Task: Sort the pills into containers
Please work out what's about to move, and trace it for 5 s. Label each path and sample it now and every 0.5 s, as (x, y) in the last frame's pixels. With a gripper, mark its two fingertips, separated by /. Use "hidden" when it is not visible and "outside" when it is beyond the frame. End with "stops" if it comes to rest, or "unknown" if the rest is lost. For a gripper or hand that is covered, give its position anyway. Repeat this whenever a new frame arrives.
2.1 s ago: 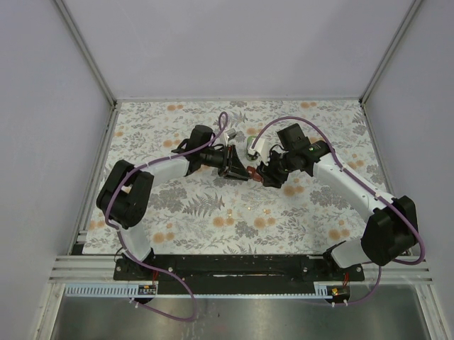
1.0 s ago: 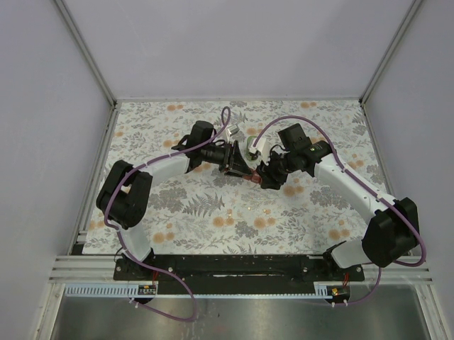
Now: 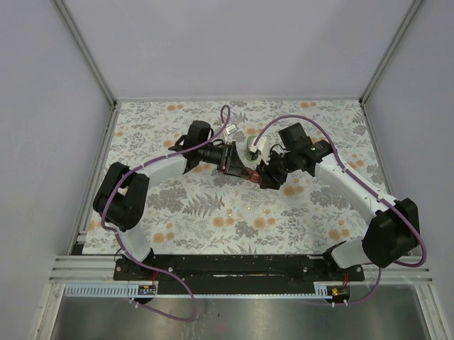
red pill organizer: (255, 177) (255, 176) (256, 177) (256, 177) (255, 177) (254, 177) (255, 177) (255, 176) (256, 174) (255, 171) (252, 166)
robot's left gripper: (247, 176)/(250, 175) (247, 177)/(249, 176) (248, 178)/(249, 177) (248, 179)/(251, 178) (247, 179)/(252, 177) (248, 177)/(254, 174) (251, 181)/(257, 178) (255, 178)/(257, 178) (257, 178)/(258, 177) (257, 175)/(259, 173) (256, 171)/(257, 168)

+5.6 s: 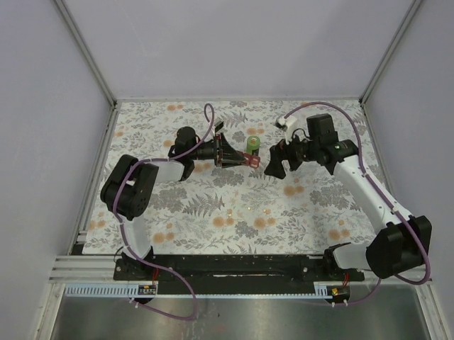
red pill organizer: (249, 160) (247, 155) (247, 155) (247, 154) (247, 154) (247, 154) (246, 155) (245, 156) (245, 157) (251, 171) (256, 187)
robot's left gripper: (246, 162)/(246, 160) (244, 157)/(244, 155) (244, 156)/(244, 154) (244, 156)/(244, 154) (245, 156)/(245, 153) (245, 156)/(245, 153) (245, 158)/(244, 154) (245, 160)/(244, 153) (236, 156)/(235, 149) (227, 148)/(227, 143) (226, 149)/(227, 143)
robot's right gripper: (265, 172)/(277, 158) (252, 153)/(260, 151) (251, 157)/(257, 156) (252, 158)/(256, 157) (250, 158)/(254, 157) (250, 159)/(253, 158) (250, 158)/(251, 158) (250, 157)/(251, 157) (254, 159)/(256, 159) (259, 176)/(261, 177) (261, 189)/(264, 189)

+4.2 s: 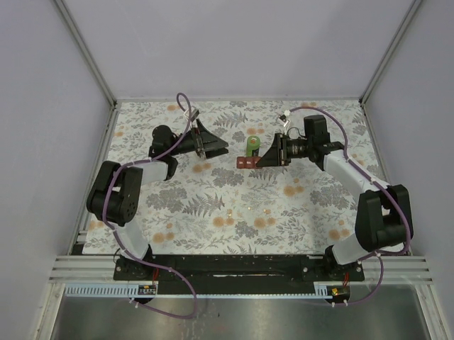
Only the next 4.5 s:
red pill organizer: (249, 162) (253, 178) (255, 188) stops
robot's left gripper: (229, 150)/(228, 144) (226, 148)/(227, 143) (226, 148)/(227, 143) (227, 147)/(226, 141) (227, 146)/(225, 140) (227, 145)/(225, 140) (218, 141)/(225, 142) (183, 124)/(202, 129) (155, 119)/(180, 122) (153, 131)/(177, 133)
robot's right gripper: (257, 165)/(259, 165) (260, 184)/(263, 185) (261, 189)/(264, 190) (262, 188)/(264, 189) (263, 190)/(269, 191) (264, 190)/(272, 191) (272, 175)/(285, 172) (291, 148)/(313, 140) (306, 138)/(333, 135) (304, 145)/(330, 139)

